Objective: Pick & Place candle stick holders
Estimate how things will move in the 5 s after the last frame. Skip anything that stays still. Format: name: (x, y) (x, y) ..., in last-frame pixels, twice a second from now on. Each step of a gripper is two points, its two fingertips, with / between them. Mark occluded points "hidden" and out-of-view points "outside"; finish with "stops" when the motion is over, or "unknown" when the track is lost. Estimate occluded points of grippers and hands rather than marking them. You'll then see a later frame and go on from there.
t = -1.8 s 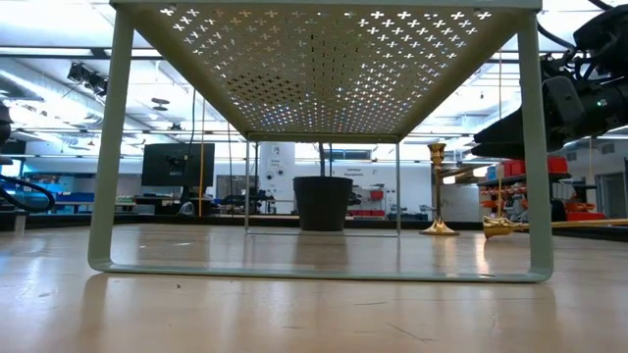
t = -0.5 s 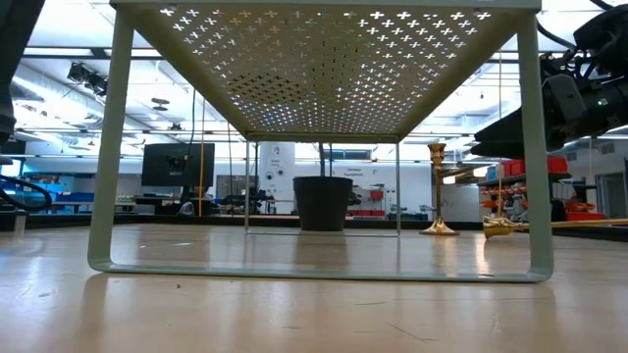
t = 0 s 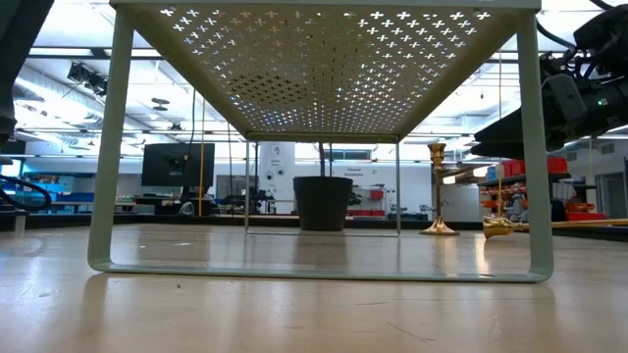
robot's left gripper: (287, 70)/(285, 45) (293, 68)/(291, 40) (289, 69)/(289, 42) (289, 70)/(290, 43) (289, 71)/(289, 44) (288, 72)/(289, 47) (287, 69)/(289, 44) (278, 23)/outside outside outside (83, 10)/outside

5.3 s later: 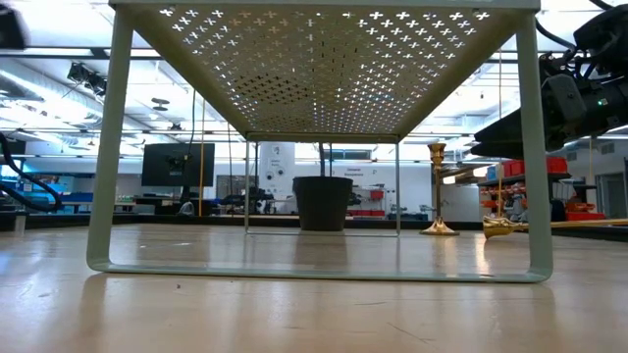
brass candlestick holder: hidden hidden hidden hidden hidden hidden hidden hidden (10, 180) (10, 10) hidden
robot's right gripper: (477, 137)/(474, 151) (477, 138)/(474, 151) (477, 137)/(474, 151) (477, 138)/(474, 151) (477, 138)/(474, 151) (477, 137)/(474, 151) (475, 131)/(473, 149) (476, 128)/(473, 149) (472, 89)/(465, 118) (480, 75)/(470, 99) outside

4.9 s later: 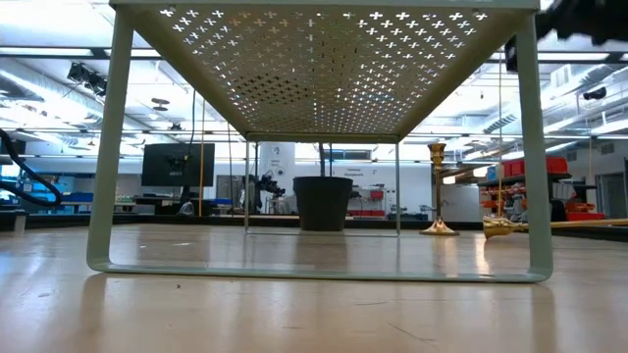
robot's right gripper: outside/(481, 8) outside outside outside outside outside outside outside outside outside outside

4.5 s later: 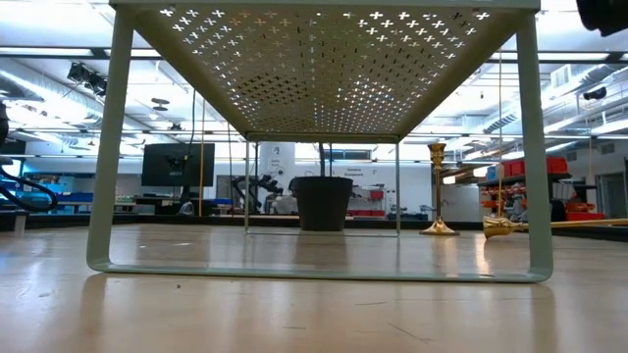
robot's right gripper: outside outside outside outside outside outside (462, 13)/(484, 34) (477, 116)/(498, 127) (453, 164)/(476, 169) (431, 169)/(453, 173) (424, 176)/(445, 180)

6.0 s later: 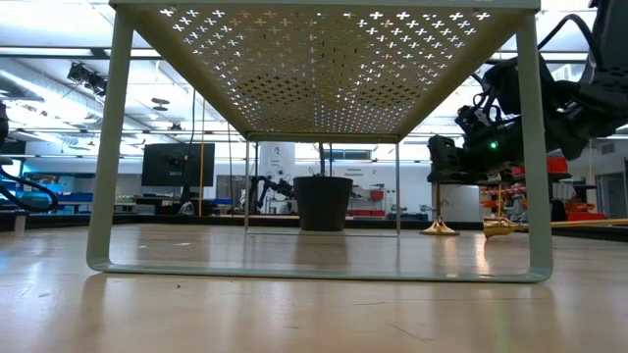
brass candlestick holder: (438, 189) (436, 190) (429, 176) (426, 130) hidden hidden hidden hidden hidden hidden hidden
robot's right gripper: (431, 178)/(436, 179) (433, 180)/(434, 180) (426, 165)/(426, 165) (420, 117)/(420, 117) (403, 7)/(403, 7) (380, 12)/(380, 12) (366, 26)/(366, 26) (366, 26)/(366, 26) (368, 35)/(368, 35) (369, 43)/(370, 44) (369, 57)/(369, 57)

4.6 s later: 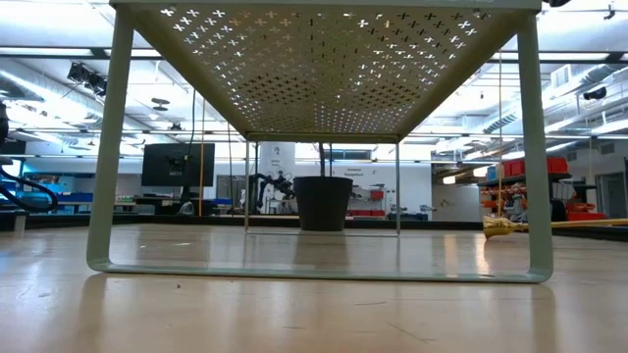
robot's right gripper: (370, 45)/(370, 45) (370, 59)/(370, 59) (371, 66)/(371, 67) (368, 65)/(372, 69) (366, 61)/(373, 69) (363, 57)/(375, 71) (366, 62)/(379, 76) (415, 60)/(423, 75) (510, 126)/(511, 135) (558, 162)/(558, 161) (577, 219)/(577, 209)

